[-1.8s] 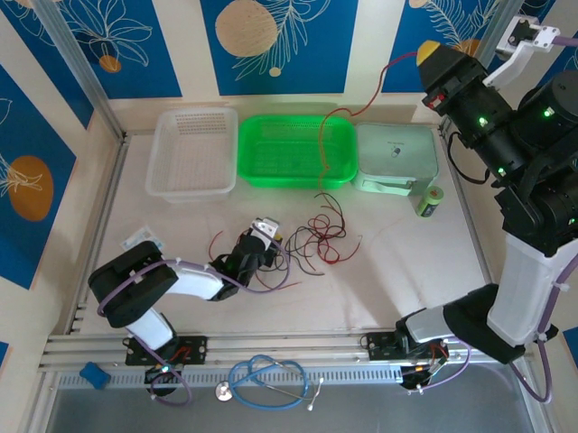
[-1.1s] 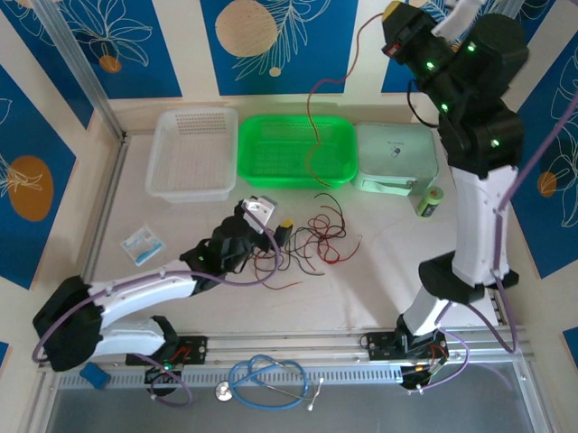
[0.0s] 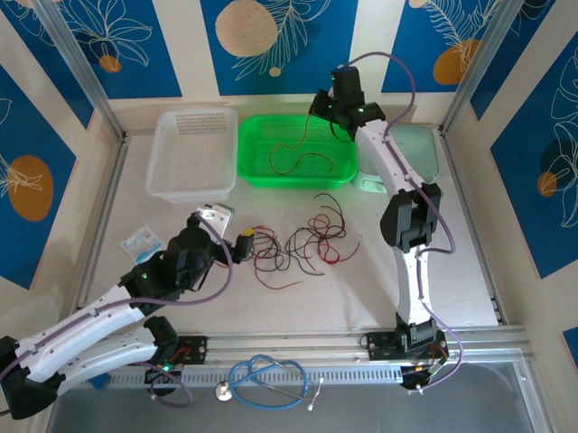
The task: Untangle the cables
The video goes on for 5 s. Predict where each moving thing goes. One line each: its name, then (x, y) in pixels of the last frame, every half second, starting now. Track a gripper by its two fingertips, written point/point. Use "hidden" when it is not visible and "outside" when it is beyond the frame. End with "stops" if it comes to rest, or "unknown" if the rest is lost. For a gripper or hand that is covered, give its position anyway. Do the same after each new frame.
red cable: (299, 153) (293, 166) (293, 161) stops
red cable: (237, 244) (237, 244) (237, 244) (237, 244) (237, 244) (237, 244) (238, 243) (243, 236) (249, 228) (251, 223) (251, 219)
robot's left gripper: (214, 214)/(247, 228) (204, 213)/(239, 225) (197, 217)/(233, 228) (197, 226)/(226, 233) (206, 231)/(227, 236) (214, 231)/(229, 235) (215, 229)/(221, 231) (217, 224)/(217, 224) (239, 170)/(239, 170) (240, 163)/(240, 163) (239, 145)/(240, 145)
robot's right gripper: (318, 104)/(319, 104) (313, 146)/(313, 146) (306, 149)/(324, 156) (316, 156)/(337, 163) (336, 197)/(357, 204) (355, 212)/(374, 221) (359, 213)/(377, 221) (361, 215)/(379, 223) (316, 234)/(331, 241) (273, 228)/(287, 240) (266, 222)/(284, 222)

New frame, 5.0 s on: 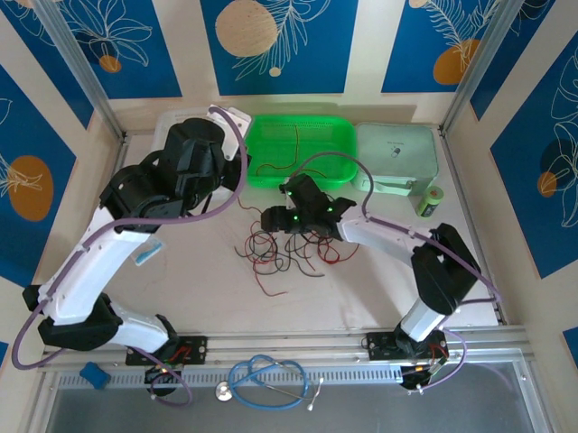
red cable: (251, 219) (251, 198) (238, 194) (223, 209) (227, 210) (228, 210) (232, 211) (226, 206) (212, 198) (199, 189) (230, 169)
black cable: (299, 250) (294, 243) (290, 242) (291, 245) stops
robot's left gripper: (239, 145)/(240, 145) (229, 137)/(229, 137) (178, 120)/(178, 120) (184, 126)/(184, 126) (197, 127)/(197, 127) (194, 126)/(194, 126) (200, 126)/(200, 126) (201, 123)/(201, 124) (165, 126)/(165, 126) (156, 100)/(157, 100) (190, 75)/(191, 75)
robot's right gripper: (266, 223)/(284, 222) (274, 218)/(281, 219) (298, 220)/(302, 221) (273, 215)/(286, 215) (255, 217)/(262, 211) (247, 241)/(252, 235) (239, 245)/(244, 237) (246, 233)/(246, 233) (269, 227)/(269, 227) (273, 218)/(288, 225) (292, 227)/(310, 230)

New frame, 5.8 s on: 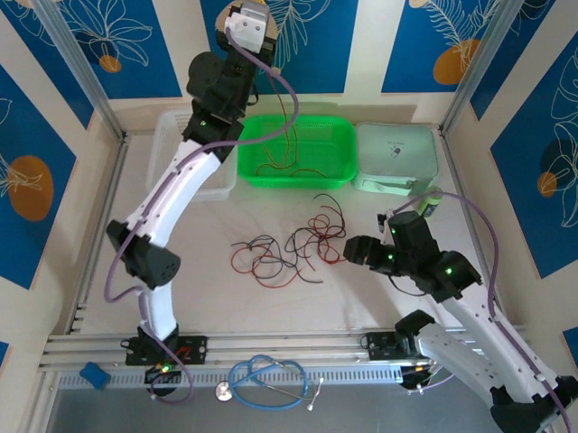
red cable: (281, 135) (283, 147) (290, 162) stops
red cable: (331, 244) (331, 244) (331, 244) (331, 244) (331, 244) (331, 244) (334, 237) (343, 231) (351, 234) (347, 226) (344, 219)
red cable: (322, 234) (322, 234) (322, 234) (322, 234) (322, 234) (322, 234) (324, 231) (334, 240) (342, 257) (336, 251) (330, 246)
black cable: (326, 223) (326, 223) (326, 223) (326, 223) (326, 223) (326, 223) (325, 224) (331, 243) (341, 266) (336, 260) (332, 254)
robot's left gripper: (257, 0)/(258, 0) (274, 53)/(274, 53) (284, 121)/(286, 121) (273, 150)/(292, 157) (269, 118)/(297, 131) (253, 161)/(282, 176) (244, 184)/(272, 199) (265, 197)/(289, 212) (320, 233)/(333, 254) (333, 239)/(350, 261) (330, 221)/(339, 226)
robot's right gripper: (347, 249)/(365, 254) (350, 261)/(369, 268) (351, 262)/(369, 270) (358, 259)/(376, 269) (354, 247)/(369, 255) (355, 246)/(362, 249) (359, 228)/(359, 228) (380, 197)/(380, 197) (374, 189)/(374, 189) (358, 181)/(358, 181) (357, 178)/(357, 178)

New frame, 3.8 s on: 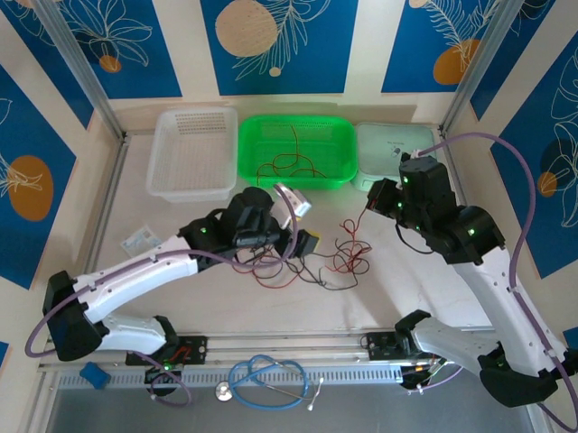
red cable: (352, 237) (349, 229) (345, 222) (341, 214) (344, 212) (347, 210) (350, 207) (344, 168) (335, 138) (322, 130) (307, 158)
red cable: (345, 259) (339, 253) (332, 248) (326, 243) (321, 237) (315, 232) (310, 226) stops
black cable: (343, 269) (338, 262) (334, 256) (329, 250) (326, 247) (324, 245) stops
robot's left gripper: (301, 217)/(318, 236) (329, 240)/(343, 264) (331, 224)/(353, 240) (321, 227)/(321, 227) (302, 227)/(303, 227) (288, 221)/(302, 229) (295, 222)/(314, 240) (304, 228)/(320, 251) (277, 229)/(297, 250) (257, 232)/(280, 250) (249, 236)/(273, 253)
robot's right gripper: (376, 189)/(376, 189) (365, 186)/(365, 186) (354, 178)/(355, 178) (376, 176)/(376, 176) (410, 169)/(410, 169) (411, 154)/(411, 154) (397, 127)/(397, 127) (388, 86)/(388, 86) (368, 39)/(368, 39) (334, 45)/(334, 45) (322, 119)/(322, 119)

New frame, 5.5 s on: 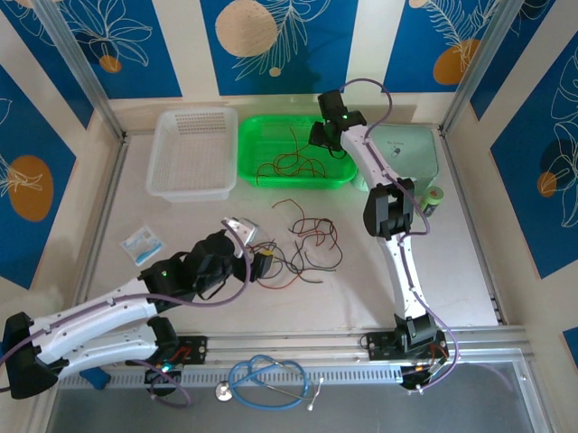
red cable: (304, 162) (309, 161) (325, 163) (325, 160) (320, 162) stops
robot's left gripper: (243, 236)/(268, 251) (268, 240)/(288, 250) (292, 244)/(307, 248) (286, 244)/(302, 247) (286, 235)/(302, 239) (283, 231)/(301, 237) (286, 234)/(304, 239) (287, 248)/(300, 250) (289, 241)/(300, 241) (291, 242)/(297, 243) (291, 237)/(291, 237)
robot's right gripper: (316, 141)/(330, 143) (326, 134)/(339, 137) (361, 150)/(372, 153) (344, 132)/(344, 132) (318, 140)/(321, 141) (308, 123)/(326, 133) (309, 111)/(328, 119) (361, 160)/(378, 165) (372, 201)/(387, 206) (372, 205)/(387, 209) (374, 209)/(388, 213)

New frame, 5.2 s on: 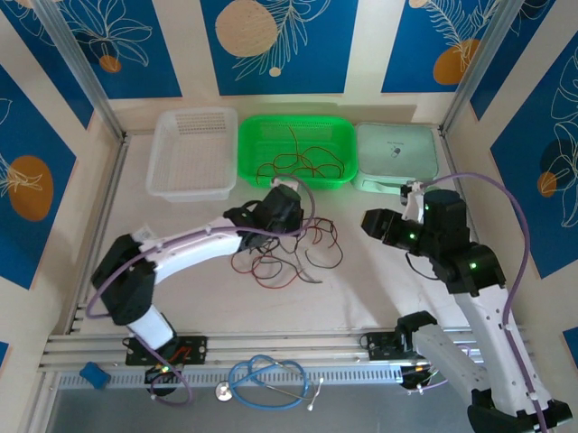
red cable: (309, 225) (306, 236) (307, 237) (307, 238) (310, 236) (307, 228) stops
black cable: (285, 242) (283, 226) (284, 224) (286, 222) (295, 215) (296, 207) (288, 202) (278, 198) (268, 193) stops
black cable: (322, 242) (314, 253) (314, 253) (315, 252) (317, 251) (318, 248) (318, 249) (317, 252) stops
robot's left gripper: (294, 216)/(294, 216) (292, 185)/(292, 185) (295, 184)/(295, 184) (297, 182)/(297, 182) (289, 158)/(289, 158) (284, 141)/(284, 141) (278, 129)/(278, 129) (274, 123)/(274, 123) stops
robot's right gripper: (364, 217)/(377, 221) (339, 222)/(349, 227) (309, 210)/(318, 227) (294, 213)/(295, 219) (310, 230)/(310, 230) (330, 250)/(330, 250) (336, 259)/(336, 259) (335, 258)/(339, 261) (303, 227)/(324, 228) (272, 235)/(286, 225) (271, 221)/(278, 217)

